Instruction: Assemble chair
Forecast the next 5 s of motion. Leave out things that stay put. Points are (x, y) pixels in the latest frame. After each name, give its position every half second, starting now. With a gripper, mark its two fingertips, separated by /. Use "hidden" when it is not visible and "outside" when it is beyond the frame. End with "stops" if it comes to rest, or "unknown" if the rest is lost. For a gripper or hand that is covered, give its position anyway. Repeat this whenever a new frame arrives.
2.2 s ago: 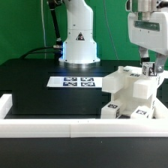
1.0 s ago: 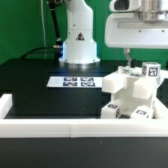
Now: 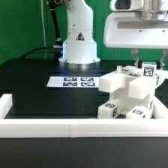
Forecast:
white chair assembly: (135, 91) (137, 90) (140, 89) (145, 89) stops
white cube nut with markers: (149, 70) (148, 70) (149, 70) (150, 70) (151, 70) stops
gripper: (143, 68)/(156, 69) (144, 68)/(156, 69) (147, 67)/(157, 69) (149, 67)/(157, 70) (149, 66)/(159, 71) (143, 60)/(162, 64) (142, 60)/(161, 64) (138, 55)/(161, 57) (137, 56)/(163, 57) (130, 56)/(157, 54) (128, 58)/(154, 57)

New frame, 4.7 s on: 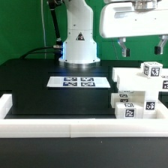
white chair assembly: (146, 89) (146, 89) (146, 89) (146, 89) (146, 89) (146, 89) (146, 89) (146, 90) (147, 92) stops
white cube nut with markers: (153, 70) (153, 70) (153, 70) (153, 70) (153, 70) (153, 70) (153, 70) (154, 71) (156, 72) stops
gripper: (130, 56)/(156, 54) (125, 58)/(149, 56) (120, 60)/(144, 58) (114, 65)/(137, 64) (112, 77)/(134, 77) (113, 80)/(136, 80) (111, 81)/(134, 81) (114, 82)/(137, 82) (112, 86)/(137, 86) (109, 85)/(134, 85) (108, 79)/(132, 79)

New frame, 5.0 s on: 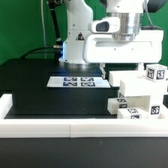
white cube nut with markers: (126, 97) (126, 97) (126, 97) (126, 97) (126, 97) (126, 97) (124, 96) (120, 96) (116, 95) (109, 84) (112, 67)
gripper: (108, 79)/(132, 79) (107, 79)/(131, 79) (110, 83)/(133, 82) (110, 84)/(133, 83) (110, 88)/(133, 88) (110, 94)/(132, 93) (108, 96)/(130, 96) (112, 96)/(126, 96) (110, 96)/(120, 95) (100, 86)/(110, 86) (106, 68)/(117, 67)

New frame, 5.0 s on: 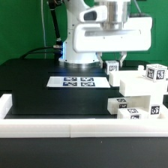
white cube nut with markers: (112, 67) (116, 59) (123, 55) (132, 49) (135, 53) (139, 57) (141, 60) (141, 62) stops
gripper: (106, 68)/(117, 67) (109, 60)/(120, 59) (115, 55)/(126, 55) (125, 50)/(137, 49) (131, 53)/(142, 53) (131, 57)/(143, 57) (135, 60)/(146, 60) (134, 62)/(145, 62) stops

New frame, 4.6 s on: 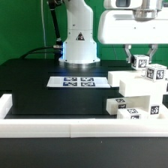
white chair assembly: (146, 93) (146, 93) (146, 93) (145, 92) (143, 92) stops
white cube nut with markers: (156, 73) (156, 73) (156, 73) (154, 73) (151, 72) (149, 72) stops
gripper: (133, 63)/(145, 62) (133, 63)/(145, 62) (134, 62)/(146, 63) (135, 62)/(147, 63) (138, 62)/(148, 63) (135, 61)/(153, 64) (132, 61)/(158, 63) (129, 63)/(156, 63) (128, 63)/(152, 62) (134, 63)/(145, 62) (134, 63)/(146, 63)

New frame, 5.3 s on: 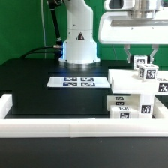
white chair assembly: (142, 92) (141, 92) (140, 91) (139, 91) (138, 91) stops
white cube nut with markers: (149, 72) (148, 72) (145, 72) (142, 71) (140, 71) (140, 71) (140, 71) (140, 71) (140, 71) (139, 71) (138, 71)
gripper: (134, 63)/(146, 63) (135, 62)/(147, 63) (138, 62)/(148, 63) (140, 62)/(148, 64) (136, 61)/(154, 64) (133, 62)/(158, 64) (132, 63)/(159, 63) (131, 64)/(157, 62) (138, 63)/(149, 63) (138, 63)/(150, 63) (139, 63)/(150, 63)

